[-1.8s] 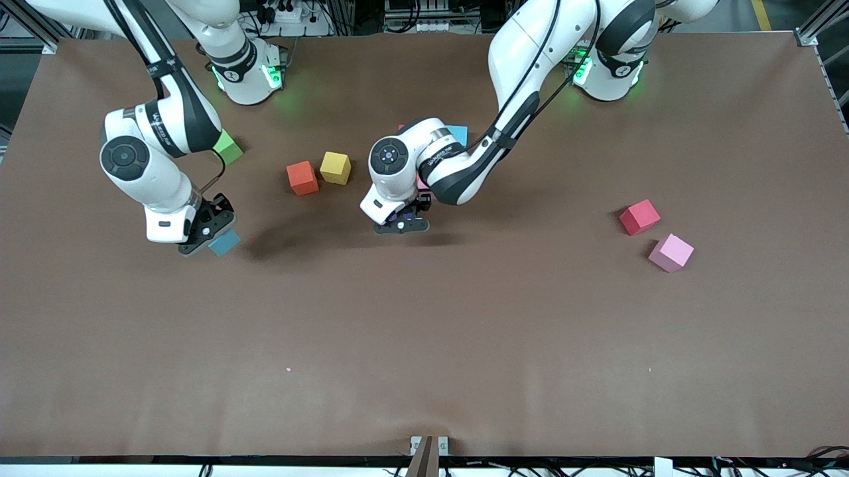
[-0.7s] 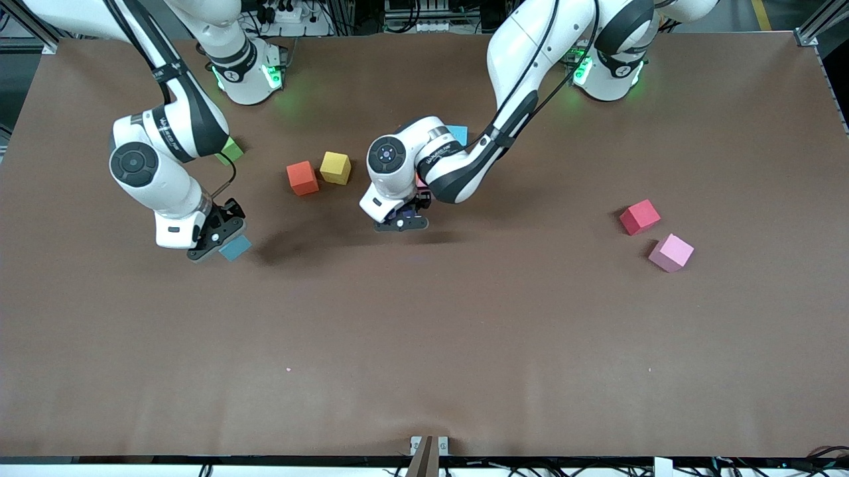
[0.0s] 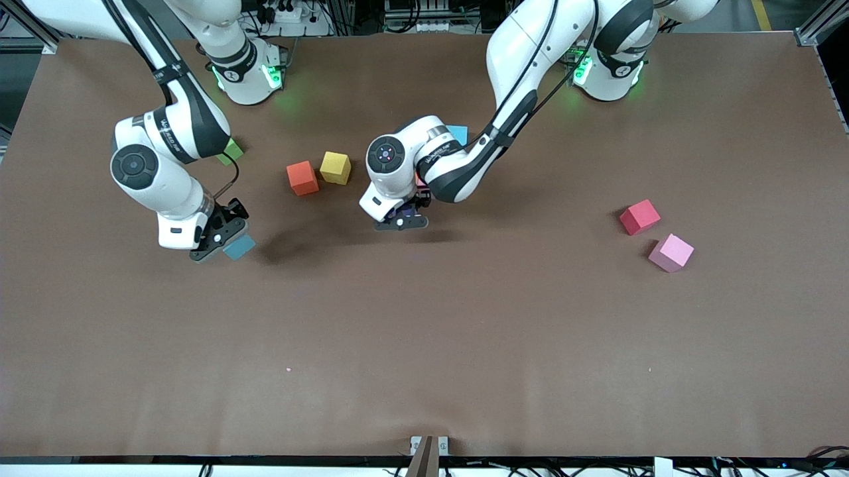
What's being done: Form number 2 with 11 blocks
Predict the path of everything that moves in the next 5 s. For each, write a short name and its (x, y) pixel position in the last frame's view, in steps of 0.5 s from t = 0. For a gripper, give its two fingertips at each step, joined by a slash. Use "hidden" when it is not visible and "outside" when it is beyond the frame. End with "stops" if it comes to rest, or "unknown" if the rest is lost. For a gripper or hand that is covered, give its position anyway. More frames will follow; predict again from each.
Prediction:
teal block: (239, 245) (242, 244) (246, 244) (252, 243) (276, 235) (327, 224) (375, 225) (401, 230) stops
robot's left gripper: (395, 209)/(414, 207) (395, 208)/(414, 207) (391, 207)/(422, 205) (388, 210)/(421, 208) (385, 215)/(419, 212) (455, 274)/(489, 257) (576, 312)/(601, 282) (679, 297)/(694, 263) (681, 273)/(691, 242) (666, 262)/(680, 235) (667, 261)/(681, 233)
robot's right gripper: (221, 243)/(240, 230) (223, 243)/(242, 229) (232, 243)/(251, 229) (233, 242)/(252, 229) (258, 234)/(278, 221) (309, 215)/(331, 205) (362, 210)/(384, 204) (391, 229)/(412, 226) stops

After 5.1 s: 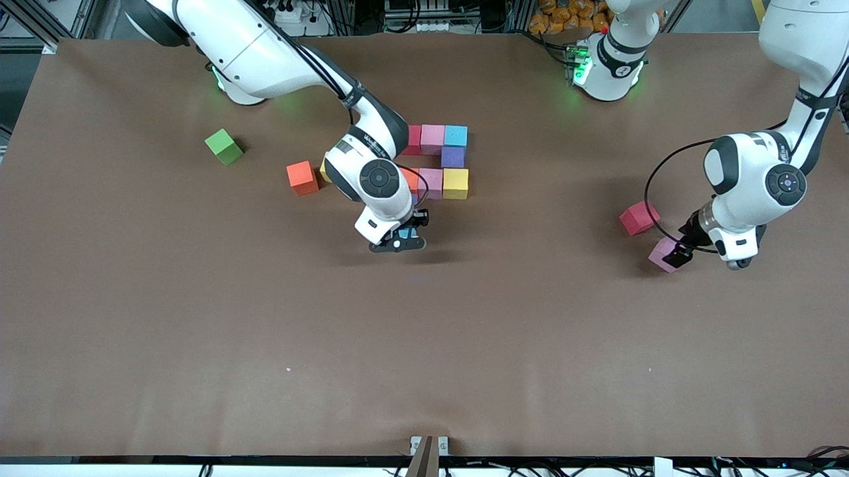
pink block: (669, 254) (669, 254) (671, 252) (674, 256) (658, 263) (632, 269) (614, 270) (586, 270) (562, 271) (531, 269) (487, 255)
robot's left gripper: (668, 261)/(681, 234) (665, 262)/(679, 235) (670, 262)/(679, 242) (675, 266)/(682, 249) (660, 275)/(667, 257) (634, 281)/(641, 262) (620, 283)/(624, 263) (586, 281)/(589, 260) (567, 283)/(569, 262) (537, 283)/(539, 262) (488, 268)/(490, 247)
robot's right gripper: (392, 229)/(413, 227) (392, 229)/(413, 228) (393, 228)/(414, 227) (395, 228)/(415, 227) (395, 228)/(416, 227) (395, 228)/(416, 227) (393, 227)/(417, 226) (394, 227)/(419, 226) (391, 228)/(425, 225) (348, 229)/(384, 220) (291, 222)/(326, 208)

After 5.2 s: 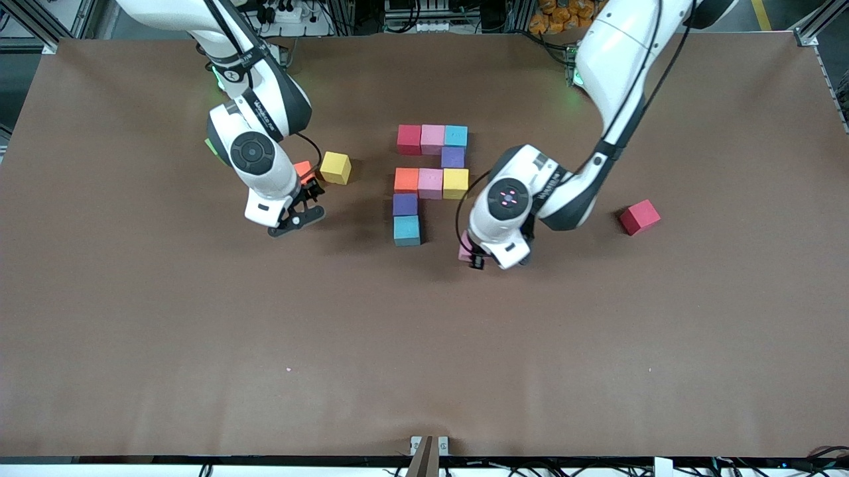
pink block: (471, 248) (457, 243) (444, 238) (431, 233) (428, 233) stops
orange block: (302, 178) (302, 178) (302, 178) (303, 178) (305, 181) (307, 183) (303, 186) (283, 195) hidden hidden (440, 224)
robot's left gripper: (473, 258)/(476, 238) (453, 253)/(455, 233) (439, 248)/(441, 228) (432, 246)/(434, 227) (431, 247)/(432, 228) (427, 245)/(428, 225) (424, 244)/(425, 215) (434, 246)/(435, 212) (462, 249)/(463, 213) (546, 277)/(547, 239) (616, 290)/(618, 251)
robot's right gripper: (279, 213)/(312, 199) (268, 193)/(300, 182) (280, 183)/(311, 171) (285, 183)/(315, 171) (287, 182)/(317, 170) (289, 182)/(318, 170) (292, 183)/(311, 175) (265, 197)/(285, 186) (293, 205)/(312, 189) (375, 214)/(390, 194) (432, 229)/(442, 208)

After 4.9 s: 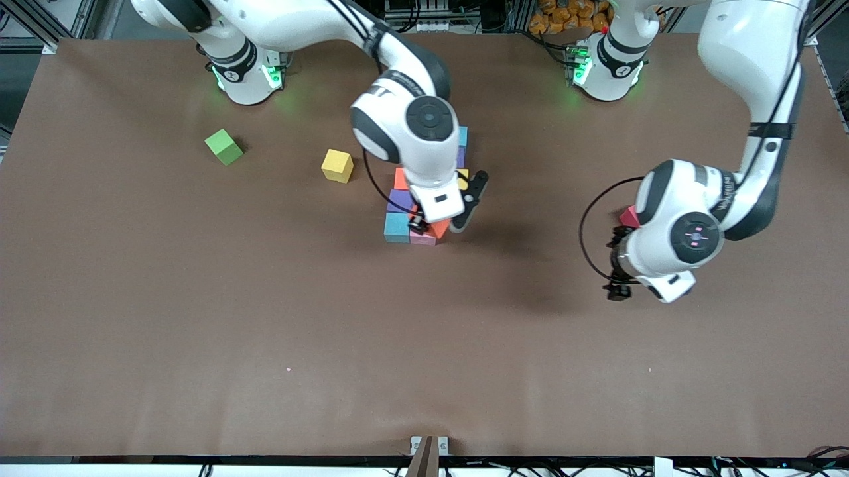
orange block: (435, 223) (459, 228) (459, 231) (453, 231) stops
robot's left gripper: (606, 287)/(609, 248) (637, 298)/(637, 260) (643, 302)/(642, 264) (641, 303)/(640, 264) (639, 303)/(639, 265) (639, 303)/(638, 265) (638, 303)/(638, 265) (645, 308)/(644, 269) (684, 313)/(684, 272) (692, 305)/(700, 264) (697, 282)/(720, 246)
robot's right gripper: (423, 228)/(434, 207) (456, 236)/(461, 216) (455, 240)/(459, 220) (449, 239)/(454, 220) (447, 239)/(452, 220) (448, 240)/(453, 219) (448, 241)/(453, 218) (450, 244)/(455, 222) stops

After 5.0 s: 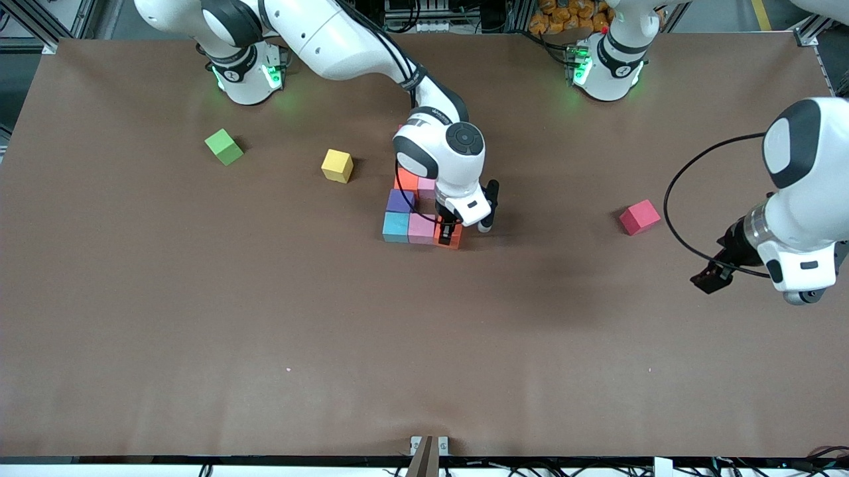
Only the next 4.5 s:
robot's left gripper: (697, 282)/(720, 246) (710, 261)/(750, 238) (738, 257)/(784, 239) (735, 225)/(787, 218) (720, 200)/(774, 195) (697, 199)/(750, 194) (719, 200)/(773, 195) (722, 199)/(776, 196) (722, 199)/(777, 196) (697, 197)/(752, 196)
robot's right gripper: (444, 242)/(449, 223) (445, 245)/(451, 215) (440, 229)/(451, 197) (321, 232)/(354, 199) (171, 220)/(223, 193) (76, 199)/(137, 184) (21, 176)/(86, 168) (9, 177)/(71, 170) (14, 179)/(74, 172) (2, 177)/(64, 171)

